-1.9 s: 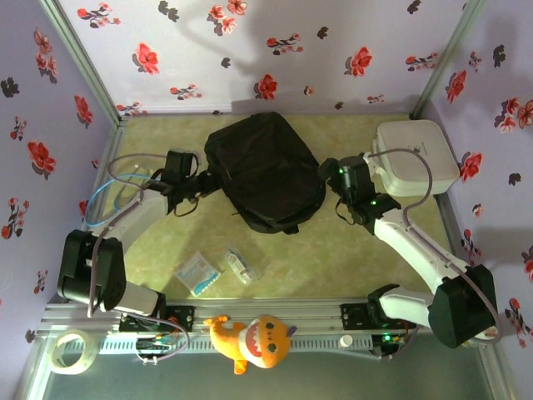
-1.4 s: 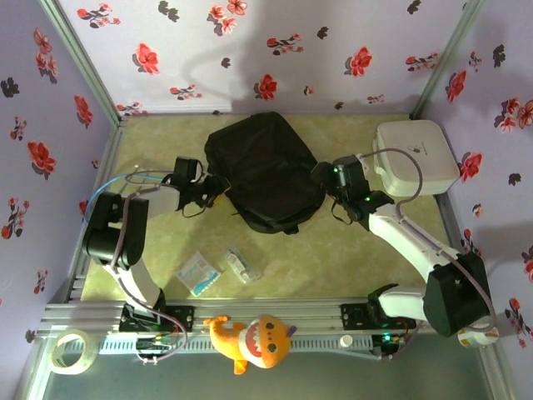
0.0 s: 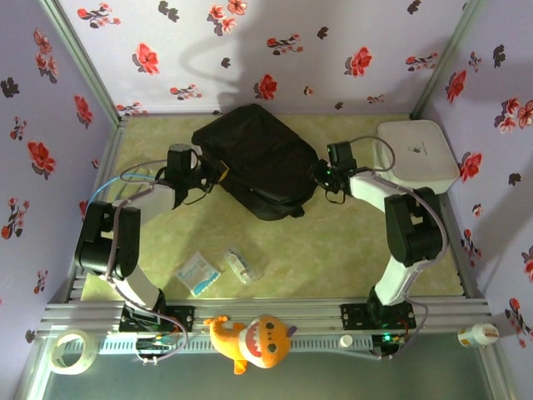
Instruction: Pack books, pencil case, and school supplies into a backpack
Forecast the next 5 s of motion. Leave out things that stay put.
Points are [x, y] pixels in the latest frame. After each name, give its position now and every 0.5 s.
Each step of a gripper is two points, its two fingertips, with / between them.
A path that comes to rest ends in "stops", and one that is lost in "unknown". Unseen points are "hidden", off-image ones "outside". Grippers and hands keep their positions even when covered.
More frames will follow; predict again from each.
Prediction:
left gripper: [224, 175]/[228, 169] [227, 175]/[232, 169] [229, 174]/[233, 168] [232, 172]/[236, 166] [234, 172]/[238, 167] [235, 172]/[239, 167] [236, 172]/[240, 167] [237, 172]/[241, 167] [238, 173]/[242, 168] [238, 175]/[242, 170] [234, 178]/[240, 171]
right gripper: [313, 179]/[310, 171] [317, 173]/[312, 163] [285, 186]/[274, 172] [262, 197]/[251, 183] [260, 200]/[251, 190] [260, 197]/[254, 190] [264, 192]/[261, 188] [283, 197]/[280, 193] [303, 202]/[301, 198] [308, 202]/[306, 198] [309, 200]/[307, 196]

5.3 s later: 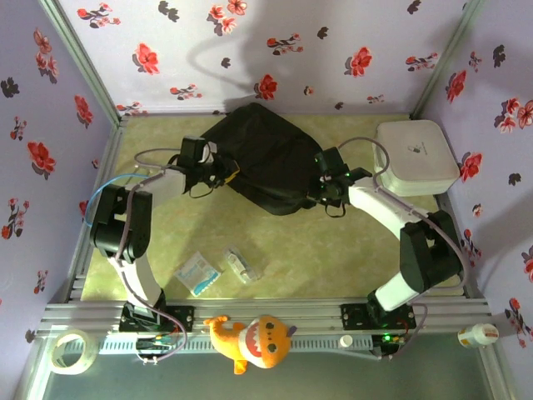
black backpack: [264, 158] [254, 155] [248, 152] [250, 153] [251, 154] [252, 154] stops
left gripper: [232, 179]/[239, 171] [216, 196]/[231, 179] [240, 201]/[252, 183] [245, 197]/[251, 190] [247, 196]/[251, 191] [247, 195]/[252, 190] [249, 194]/[253, 189] [247, 196]/[251, 191] [245, 196]/[249, 192] [236, 185]/[239, 180] [228, 180]/[230, 175]
right gripper: [309, 198]/[307, 195] [286, 193]/[286, 189] [269, 193]/[268, 188] [281, 196]/[280, 191] [292, 195]/[291, 191] [299, 192]/[298, 188] [298, 197]/[297, 193] [293, 202]/[292, 198] [302, 198]/[302, 193] [283, 203]/[283, 197] [258, 204]/[258, 198]

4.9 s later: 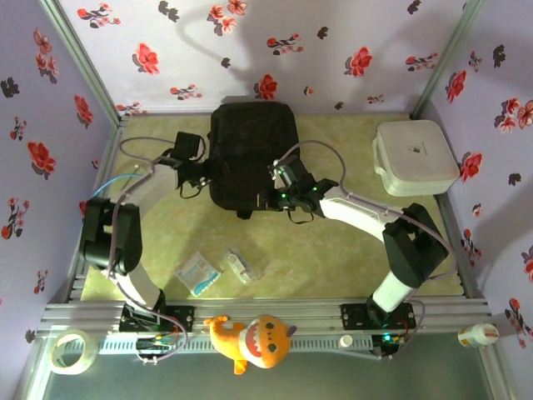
left gripper: [226, 175]/[228, 170] [233, 192]/[236, 187] [235, 194]/[238, 190] [235, 195]/[239, 191] [236, 197]/[239, 192] [235, 200]/[238, 195] [236, 202]/[239, 197] [237, 204]/[239, 199] [242, 204]/[244, 199] [264, 197]/[266, 191] [287, 190]/[289, 183]
right gripper: [258, 204]/[258, 198] [263, 204]/[263, 198] [273, 201]/[273, 196] [284, 196]/[284, 191] [293, 190]/[293, 185] [297, 183]/[297, 178] [297, 179]/[297, 174] [297, 174]/[297, 169] [297, 171]/[297, 166] stops

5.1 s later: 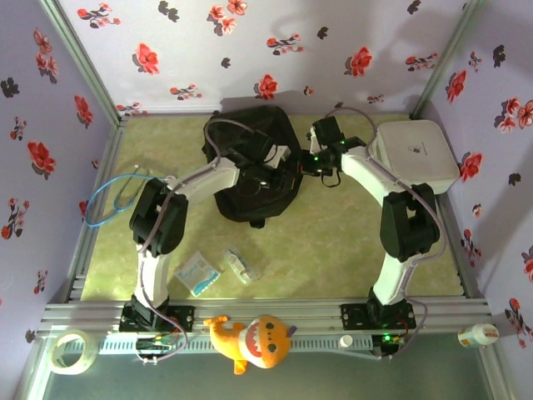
black backpack: [253, 163] [253, 163] [254, 167] [260, 171] [272, 178] stops
left gripper: [291, 188]/[294, 181] [288, 191]/[291, 182] [285, 197]/[287, 190] [285, 194]/[287, 185] [286, 178]/[289, 166] [295, 168]/[297, 154] [304, 169]/[309, 156] [301, 172]/[305, 165] [295, 173]/[298, 168] [292, 168]/[296, 163] [288, 162]/[290, 156]
right gripper: [299, 170]/[299, 165] [301, 168]/[301, 163] [301, 168]/[301, 163] [305, 169]/[305, 163] [317, 175]/[315, 168] [321, 172]/[315, 164] [317, 174]/[313, 168] stops

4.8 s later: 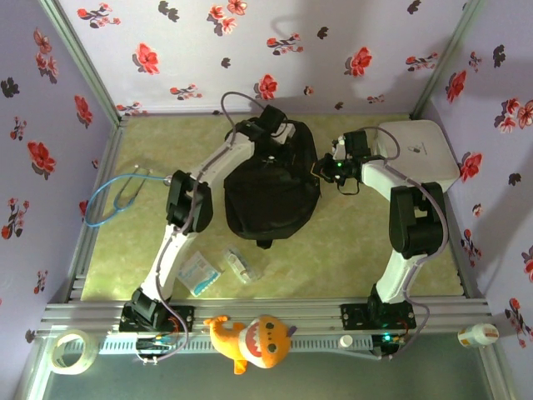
black backpack: [271, 180] [271, 180] [273, 180] [277, 180] [280, 177] stops
clear plastic pencil case: [242, 266] [242, 266] [242, 266] [242, 266] [242, 266] [242, 266] [242, 266] [242, 266] [240, 267] [237, 259] [233, 236]
left gripper: [291, 163]/[294, 157] [282, 161]/[284, 155] [268, 158]/[270, 152] [243, 154]/[244, 148] [241, 167]/[241, 156] [234, 189]/[237, 176] [229, 230]/[240, 220] [226, 257]/[242, 250] [227, 260]/[241, 255] [226, 251]/[236, 246] [223, 226]/[232, 222]
right gripper: [314, 174]/[311, 170] [314, 175]/[312, 170] [316, 176]/[314, 171] [321, 177]/[319, 173] [321, 168]/[318, 161] [317, 164]/[314, 156] [309, 173]/[307, 164] [304, 178]/[303, 169] [302, 178]/[301, 169] [295, 181]/[294, 171] [276, 189]/[276, 177]

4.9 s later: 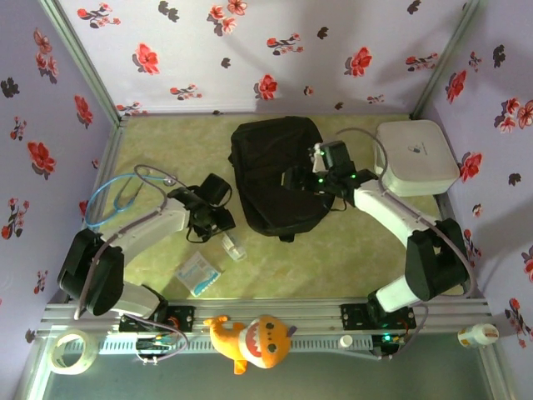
black backpack: [282, 176] [282, 176] [282, 176] [282, 176] [282, 176] [282, 176] [276, 176] [268, 176] [267, 176] [264, 177] [262, 177]
clear plastic pencil case: [232, 242] [238, 208] [242, 194] [251, 180] [288, 161] [295, 176] [297, 182] [293, 175] [289, 174] [281, 180] [273, 187]
left gripper: [222, 233]/[231, 229] [228, 198]/[235, 192] [229, 185]/[235, 179] [221, 178]/[238, 162] [221, 186]/[237, 173] [232, 179]/[240, 170] [234, 183]/[237, 178] [233, 182]/[235, 175] [242, 162]/[243, 152] [243, 163]/[244, 154] [244, 163]/[246, 156]
right gripper: [282, 186]/[283, 173] [251, 203]/[249, 191] [245, 204]/[243, 195] [256, 193]/[254, 185] [291, 179]/[291, 171] [296, 191]/[295, 183] [297, 194]/[297, 187] [294, 186]/[295, 180] [291, 186]/[292, 179] [284, 191]/[285, 183] [277, 197]/[278, 188]

